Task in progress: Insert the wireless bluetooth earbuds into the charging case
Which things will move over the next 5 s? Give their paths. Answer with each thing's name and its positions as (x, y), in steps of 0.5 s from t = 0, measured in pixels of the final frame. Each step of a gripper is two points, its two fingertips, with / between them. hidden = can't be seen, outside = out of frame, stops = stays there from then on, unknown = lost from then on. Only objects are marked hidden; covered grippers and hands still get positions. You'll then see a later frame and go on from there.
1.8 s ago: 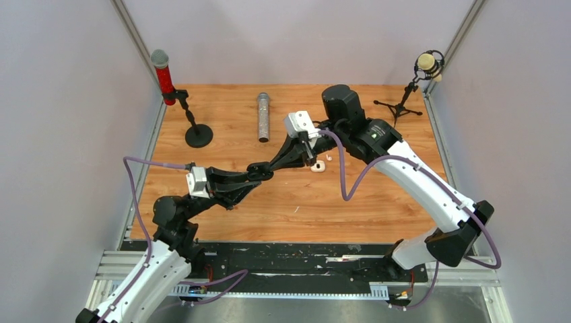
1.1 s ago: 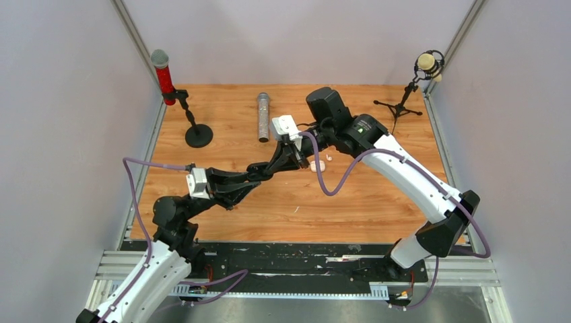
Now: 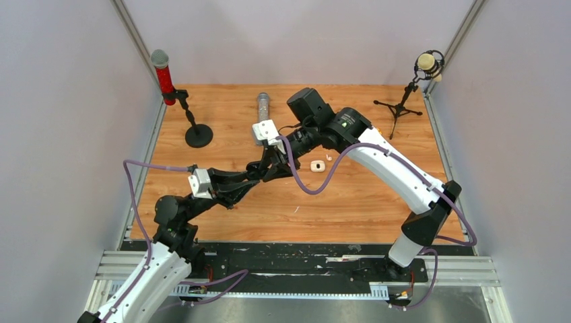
black charging case: (258, 170) (259, 171) (259, 173) (259, 174) (261, 172) (266, 163) (257, 174) (256, 179) stops
robot's left gripper: (256, 174)/(259, 180) (256, 173)/(259, 179) (256, 174)/(259, 180) (256, 174)/(259, 180) (256, 172)/(259, 178) (262, 162)/(265, 166) (255, 174)/(256, 178) (250, 169)/(256, 182) (235, 140)/(248, 154) (223, 147)/(240, 154) (226, 145)/(242, 150)
robot's right gripper: (264, 180)/(260, 169) (267, 182)/(261, 166) (267, 169)/(262, 146) (266, 182)/(259, 164) (271, 180)/(266, 159) (309, 152)/(321, 138) (317, 159)/(331, 144) (319, 152)/(340, 140) (320, 160)/(343, 160) (309, 167)/(331, 168) (312, 165)/(325, 165)

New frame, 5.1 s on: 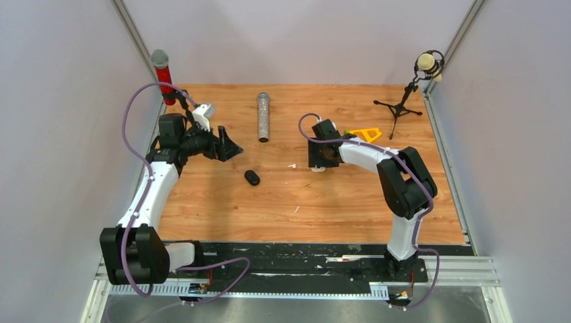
white charging case: (318, 166) (304, 149) (280, 123) (278, 113) (274, 110) (269, 111) (264, 110) (261, 109) (256, 105) (255, 110) (265, 141)
robot's left gripper: (227, 145)/(242, 150) (231, 130)/(245, 147) (271, 136)/(285, 158) (264, 122)/(276, 139) (266, 116)/(279, 133) (265, 114)/(274, 126) (266, 117)/(266, 118) (262, 115)/(264, 118) (254, 103)/(262, 110) (253, 106)/(259, 112) (266, 138)/(270, 145)
robot's right gripper: (311, 166)/(324, 166) (297, 130)/(310, 130) (272, 124)/(285, 123) (270, 115)/(283, 112) (266, 114)/(278, 110) (260, 115)/(272, 111) (256, 113)/(268, 109) (253, 114)/(265, 108) (248, 108)/(258, 104) (244, 114)/(258, 104) (269, 157)/(276, 125)

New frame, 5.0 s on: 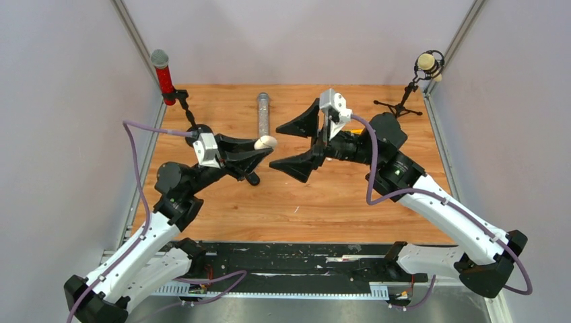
white charging case: (266, 143) (267, 168) (264, 177) (265, 175) stops
robot's left gripper: (268, 141)/(271, 148) (270, 169)/(272, 178) (269, 175)/(270, 183) (269, 175)/(270, 184) (270, 173)/(271, 181) (271, 177)/(272, 185) (270, 174)/(272, 182) stops
robot's right gripper: (269, 161)/(276, 129) (274, 177)/(275, 158) (270, 181)/(270, 174) (274, 178)/(273, 171) (275, 167)/(277, 159) (275, 159)/(280, 146) (272, 183)/(272, 166) (277, 194)/(275, 175) (266, 188)/(265, 181) stops

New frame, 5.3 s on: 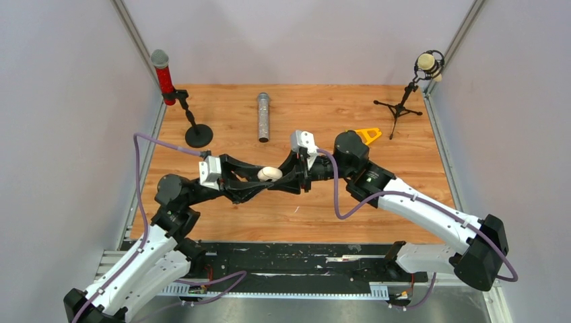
robot's left gripper: (271, 169)/(273, 183) (270, 167)/(274, 186) (270, 171)/(272, 184) (273, 177)/(274, 185) (273, 175)/(274, 186) (274, 177)/(275, 184) (273, 178)/(274, 186) (272, 180)/(273, 188) (272, 179)/(273, 187) (272, 183)/(272, 192) (269, 176)/(270, 183)
robot's right gripper: (267, 186)/(267, 179) (270, 185)/(269, 178) (272, 189)/(272, 182) (272, 189)/(272, 182) (273, 190)/(273, 183) (273, 190)/(273, 184) (277, 193)/(277, 169) (274, 186)/(275, 163) (276, 184)/(278, 162) (278, 174)/(281, 153) (279, 167)/(283, 148)

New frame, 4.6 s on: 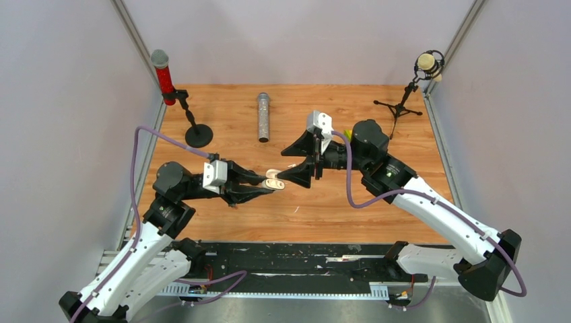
white charging case: (274, 180) (271, 172) (266, 167) (261, 165) stops
white earbud: (292, 166) hidden (292, 166) (292, 166) (292, 166) (292, 166) (292, 166) (292, 166) hidden hidden (269, 155)
robot's left gripper: (272, 183)/(272, 191) (269, 175)/(270, 182) (263, 170)/(266, 175) (258, 168)/(261, 173) (255, 166)/(258, 171) stops
robot's right gripper: (277, 173)/(281, 153) (278, 168)/(282, 149) (305, 127)/(320, 118) (323, 151)/(332, 150) (292, 163)/(301, 162) (292, 165)/(298, 164) (292, 165)/(297, 164) (292, 166)/(296, 165) (293, 166)/(296, 165) (287, 153)/(290, 151) (276, 150)/(278, 145)

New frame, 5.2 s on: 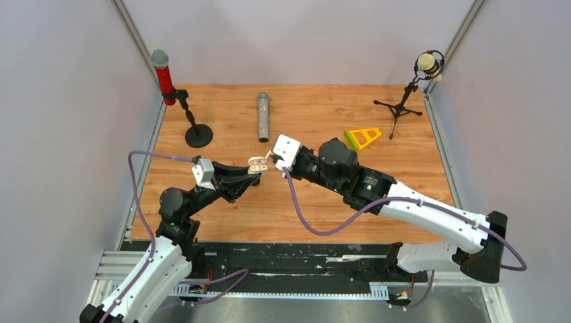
white earbud: (269, 155) (264, 170) hidden hidden hidden hidden hidden hidden hidden (255, 171) (255, 169)
robot's right gripper: (272, 155)/(274, 151) (262, 173)/(264, 168) (260, 170)/(261, 165) (261, 170)/(262, 165) (260, 172)/(261, 167) (259, 171)/(260, 167) (259, 172)/(260, 167) (258, 173)/(258, 168) (257, 173)/(258, 168) (256, 175)/(257, 170) (258, 187)/(259, 171)

